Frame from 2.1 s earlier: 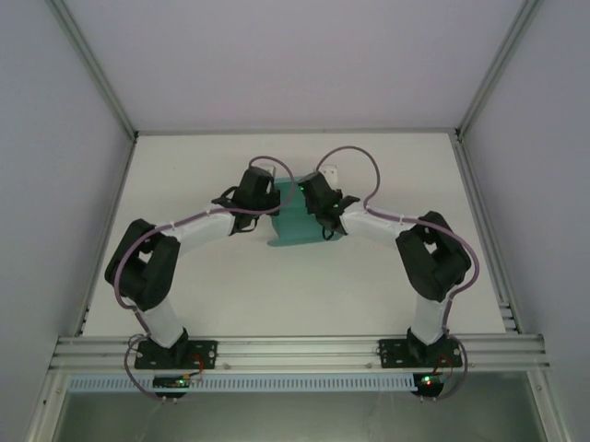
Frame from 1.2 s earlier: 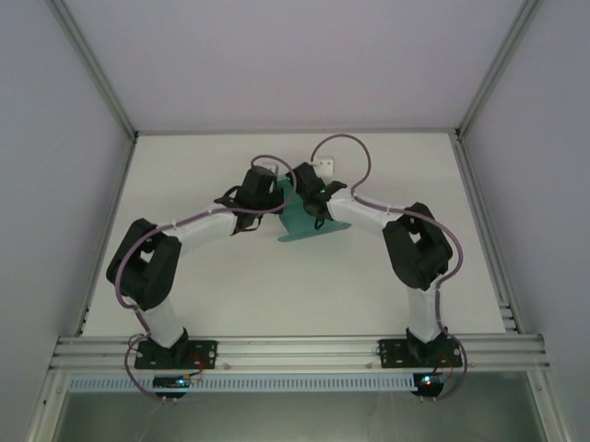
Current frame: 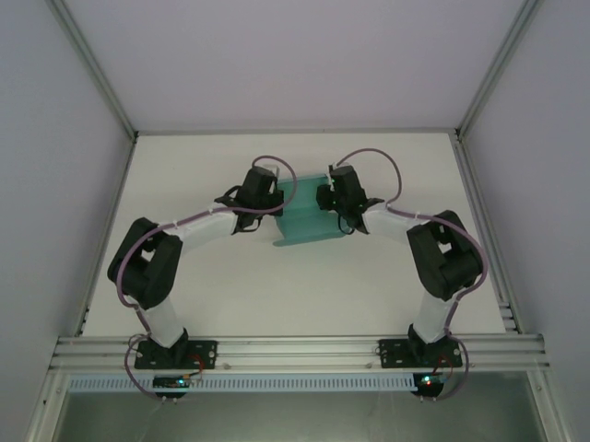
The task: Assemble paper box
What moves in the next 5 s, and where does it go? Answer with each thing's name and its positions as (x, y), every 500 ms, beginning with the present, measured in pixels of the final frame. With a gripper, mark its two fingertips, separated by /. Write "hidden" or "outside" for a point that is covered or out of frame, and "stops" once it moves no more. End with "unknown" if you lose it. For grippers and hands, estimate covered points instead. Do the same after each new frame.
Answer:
teal paper box: (306, 209) (311, 209) (317, 213) (313, 215) (304, 215) (298, 220) (293, 227) (290, 233) (293, 235) (294, 237) (292, 232)
robot's left gripper: (278, 194)/(279, 194) (281, 193)/(282, 193) (290, 195)/(291, 195) (291, 197)/(292, 197) (278, 196)/(279, 196) (276, 202)/(277, 202) (280, 218)/(281, 219) (282, 203)/(289, 218) (284, 187)/(298, 217) (206, 154)/(240, 160) (193, 211)/(225, 208)
robot's right gripper: (320, 189)/(326, 189) (331, 189)/(332, 189) (342, 196)/(343, 196) (340, 197)/(344, 199) (317, 186)/(346, 186) (341, 188)/(373, 187) (361, 202)/(392, 207) (364, 205)/(393, 212) (358, 205)/(386, 207) (296, 209)/(308, 187) (284, 221)/(284, 214)

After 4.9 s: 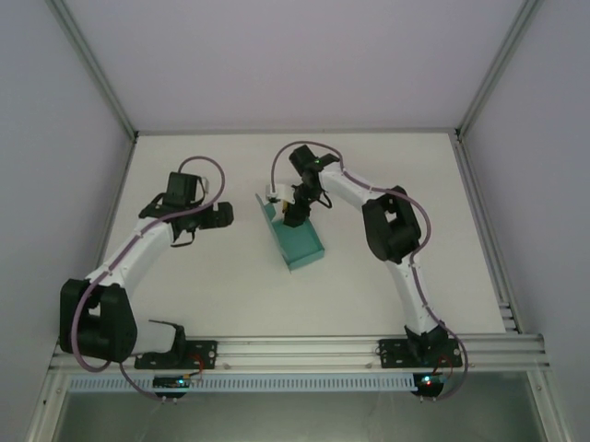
teal paper box: (294, 237) (286, 214) (298, 213) (301, 214) (301, 214) (301, 214) (300, 214) (299, 210) (298, 207) (306, 208) (313, 208)
robot's left gripper: (194, 213)/(226, 210) (193, 204)/(224, 200) (205, 199)/(235, 196) (246, 178)/(271, 190) (268, 184)/(279, 196) (255, 191)/(277, 210) (237, 207)/(265, 215) stops
robot's right gripper: (283, 222)/(283, 210) (308, 212)/(308, 211) (316, 231)/(325, 232) (317, 212)/(345, 210) (319, 190)/(338, 183) (325, 209)/(343, 204) (319, 226)/(330, 225) (322, 220)/(324, 220) (321, 218)/(323, 217) (334, 224)/(336, 223) (328, 225)/(343, 223)

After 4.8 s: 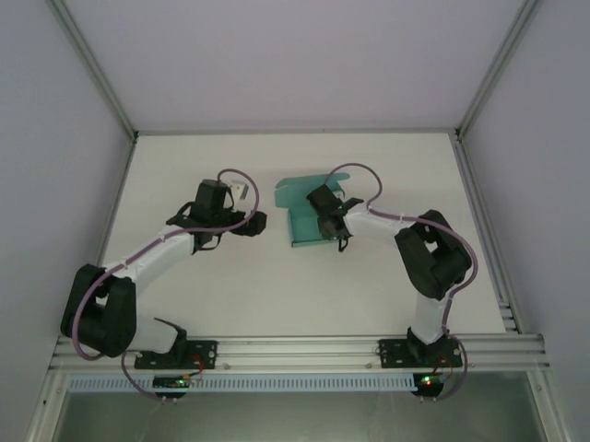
teal paper box: (313, 209) (314, 208) (315, 206) (316, 205) (316, 204) (315, 203) (320, 203) (322, 206) (321, 206) (322, 213) (324, 210)
robot's left gripper: (233, 208)/(262, 214) (236, 207)/(264, 214) (252, 192)/(278, 203) (274, 185)/(284, 190) (281, 184)/(287, 188) (288, 184)/(288, 184) (289, 189)/(289, 189) (289, 192)/(289, 192) (287, 191)/(288, 192) (290, 174)/(308, 194) (305, 188)/(310, 194)
robot's right gripper: (329, 227)/(341, 225) (328, 219)/(345, 217) (334, 197)/(366, 192) (335, 183)/(351, 177) (337, 184)/(341, 183) (339, 184)/(339, 184) (332, 192)/(353, 187) (336, 211)/(347, 209) (339, 210)/(344, 209) (338, 215)/(345, 213) (343, 214)/(358, 211)

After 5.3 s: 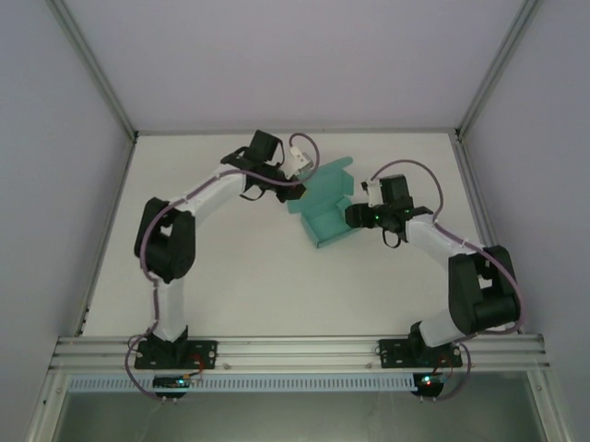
teal paper box: (325, 203) (326, 195) (325, 199) (325, 202) (323, 203) (321, 198) (322, 197) (322, 193) (321, 190) (316, 209) (306, 226)
robot's left gripper: (307, 188)/(307, 189) (301, 184)/(302, 184) (301, 187)/(301, 187) (301, 189)/(301, 189) (301, 190)/(301, 190) (298, 188)/(298, 189) (299, 187)/(300, 188) (299, 183)/(299, 184) (299, 180)/(299, 180) (293, 193)/(293, 193) (287, 197)/(289, 210)
robot's right gripper: (347, 212)/(364, 209) (348, 203)/(357, 200) (343, 210)/(360, 202) (344, 209)/(358, 203) (353, 210)/(354, 209) (348, 206)/(350, 206) (349, 208)/(353, 207) (351, 202)/(353, 201) (351, 200)/(355, 198) (327, 218)/(354, 205) (338, 215)/(367, 205)

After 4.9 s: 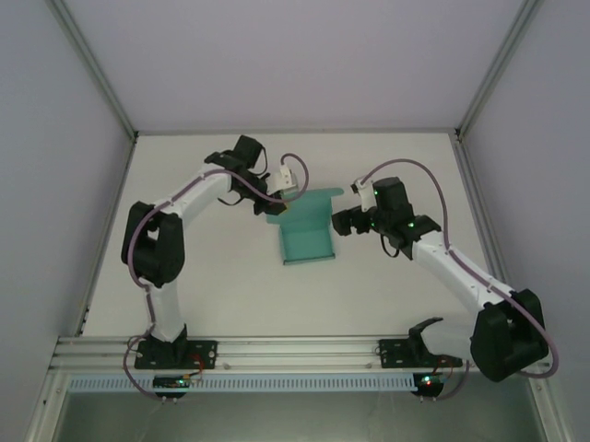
teal paper box: (306, 226) (306, 226) (306, 224) (303, 221) (304, 209) (305, 203) (303, 209) (300, 218) (295, 221) stops
robot's left gripper: (288, 205)/(288, 207) (268, 192)/(279, 217) (268, 194)/(275, 203) (274, 198)/(274, 198) (280, 178)/(280, 178) (287, 176)/(287, 176) (281, 196)/(281, 196) (277, 215)/(281, 215) (264, 209)/(295, 211) (257, 200)/(283, 197) (269, 214)/(284, 212)
robot's right gripper: (336, 215)/(364, 203) (334, 199)/(363, 190) (327, 205)/(340, 202) (326, 200)/(327, 200) (327, 187)/(327, 187) (329, 185)/(329, 185) (325, 199)/(325, 199) (322, 218)/(322, 218) (317, 219)/(317, 219) (316, 218)/(316, 218) (320, 237)/(336, 233)

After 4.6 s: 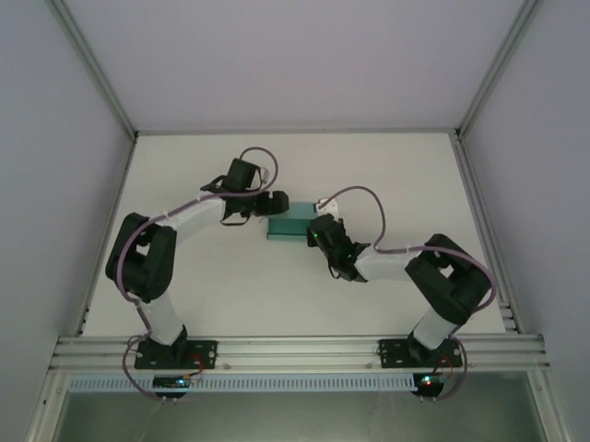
teal paper box: (292, 221) (293, 221) (294, 222) (294, 222) (293, 217) (319, 200) (343, 199) (341, 200) (340, 204) (313, 206) (302, 229)
robot's left gripper: (263, 204)/(286, 202) (270, 214)/(285, 211) (274, 211)/(280, 209) (271, 212)/(274, 210) (270, 210)/(275, 207) (278, 168)/(305, 187) (309, 194)/(321, 227) (313, 196)/(319, 213) (312, 200)/(316, 212) (285, 208)/(288, 219) (278, 229)/(281, 238)
robot's right gripper: (315, 218)/(316, 218) (322, 238)/(345, 231) (321, 208)/(349, 207) (305, 214)/(324, 222) (305, 206)/(310, 212) (335, 189)/(342, 195) (361, 190)/(367, 200) (358, 192)/(363, 203) (358, 180)/(368, 204) (344, 189)/(370, 176) (324, 211)/(335, 187)

